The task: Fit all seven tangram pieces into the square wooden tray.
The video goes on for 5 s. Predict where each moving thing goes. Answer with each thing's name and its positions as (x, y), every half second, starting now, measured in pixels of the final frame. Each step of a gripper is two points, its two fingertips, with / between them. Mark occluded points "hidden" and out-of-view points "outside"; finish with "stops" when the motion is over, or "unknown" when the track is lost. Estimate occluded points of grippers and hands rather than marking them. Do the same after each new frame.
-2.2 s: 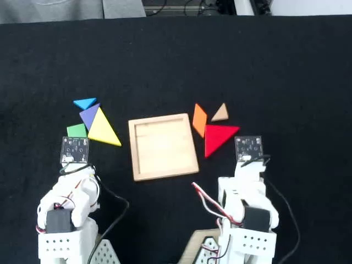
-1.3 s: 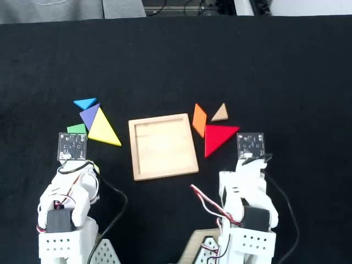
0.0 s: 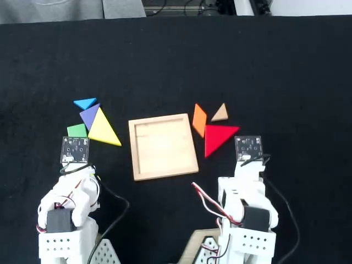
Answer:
large red triangle: (218, 137) (218, 137) (218, 137) (218, 137) (218, 137) (218, 137) (218, 137) (217, 145) (213, 163) stops
left gripper: (87, 170)/(81, 170) (87, 170)/(81, 170) (97, 145)/(87, 148) (96, 138)/(87, 141) (100, 147)/(92, 147) (105, 151)/(97, 149) stops
right gripper: (239, 172)/(245, 172) (231, 172)/(237, 171) (228, 155)/(234, 154) (231, 134)/(238, 132) (231, 121)/(240, 119) (228, 120)/(237, 118) (226, 128)/(236, 126) (228, 143)/(240, 138) (230, 157)/(241, 146) (220, 157)/(231, 142) (219, 166)/(225, 148)

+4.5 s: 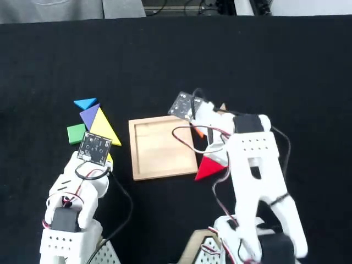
large red triangle: (213, 163) (213, 163) (214, 164) (214, 165) (214, 165) (214, 167) (215, 172) (216, 177) stops
right gripper: (220, 157)/(231, 142) (219, 166)/(225, 148) (218, 173)/(221, 152) (218, 173)/(219, 151) (220, 172)/(216, 151) (222, 173)/(217, 153) (226, 176)/(220, 156) (229, 179)/(224, 160) (225, 184)/(219, 164) (225, 182)/(219, 163) (225, 181)/(220, 165)

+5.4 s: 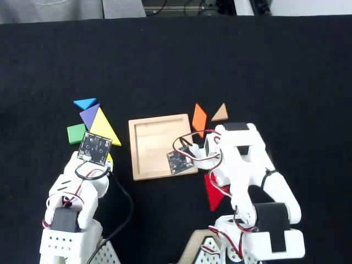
large red triangle: (219, 186) (219, 188) (219, 189) (219, 189) (219, 189) (219, 189) (219, 188) (228, 175) (233, 166) stops
right gripper: (225, 179)/(222, 170) (226, 191)/(224, 179) (230, 192)/(228, 177) (230, 188)/(230, 173) (223, 183)/(229, 168) (226, 191)/(223, 172) (226, 194)/(221, 174) (225, 182)/(226, 166) (230, 172)/(237, 159) (240, 168)/(249, 156) (246, 168)/(257, 155)

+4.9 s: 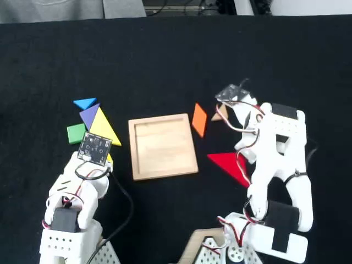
large red triangle: (232, 166) hidden (232, 166) (232, 166) (232, 166) (232, 166) (232, 166) (232, 166) (231, 155) (176, 147) (156, 146)
left gripper: (105, 151)/(97, 149) (105, 152)/(97, 150) (105, 152)/(97, 150) (105, 152)/(97, 150) (105, 152)/(97, 150) (105, 152)/(97, 150) (105, 152)/(97, 150) (105, 152)/(97, 150) (105, 152)/(97, 150) (101, 151)/(94, 150) (87, 147)/(80, 147)
right gripper: (247, 165)/(259, 153) (238, 179)/(249, 162) (233, 175)/(245, 158) (231, 176)/(244, 158) (230, 178)/(244, 159) (230, 177)/(244, 159) (232, 175)/(245, 161) (232, 175)/(244, 162) (229, 164)/(241, 151) (171, 153)/(185, 142) (148, 143)/(165, 137)

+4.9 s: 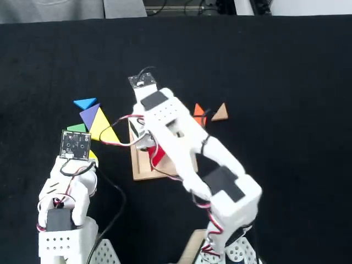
large red triangle: (157, 146) (152, 146) (145, 148) stops
left gripper: (87, 148)/(80, 148) (86, 145)/(79, 145) (86, 145)/(79, 145) (86, 145)/(79, 145) (86, 145)/(79, 145) (86, 145)/(79, 145) (86, 145)/(79, 145) (86, 145)/(79, 145) (86, 145)/(79, 145) (82, 146)/(75, 146) (72, 149)/(65, 149)
right gripper: (150, 144)/(166, 137) (143, 141)/(160, 136) (136, 143)/(154, 137) (136, 143)/(155, 137) (136, 141)/(154, 135) (163, 136)/(171, 135) (160, 145)/(167, 144) (157, 145)/(163, 143) (168, 132)/(175, 130) (184, 121)/(192, 118) (194, 126)/(201, 123)

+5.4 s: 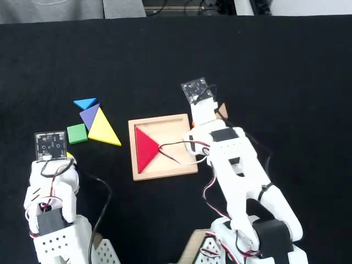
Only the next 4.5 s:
left gripper: (64, 151)/(57, 152) (69, 137)/(61, 139) (80, 120)/(72, 121) (84, 121)/(77, 123) (85, 128)/(79, 130) (86, 127)/(77, 131) (90, 125)/(78, 135) (96, 127)/(84, 143) (92, 125)/(81, 143) (89, 127)/(79, 143)
right gripper: (201, 130)/(208, 127) (201, 136)/(207, 133) stops

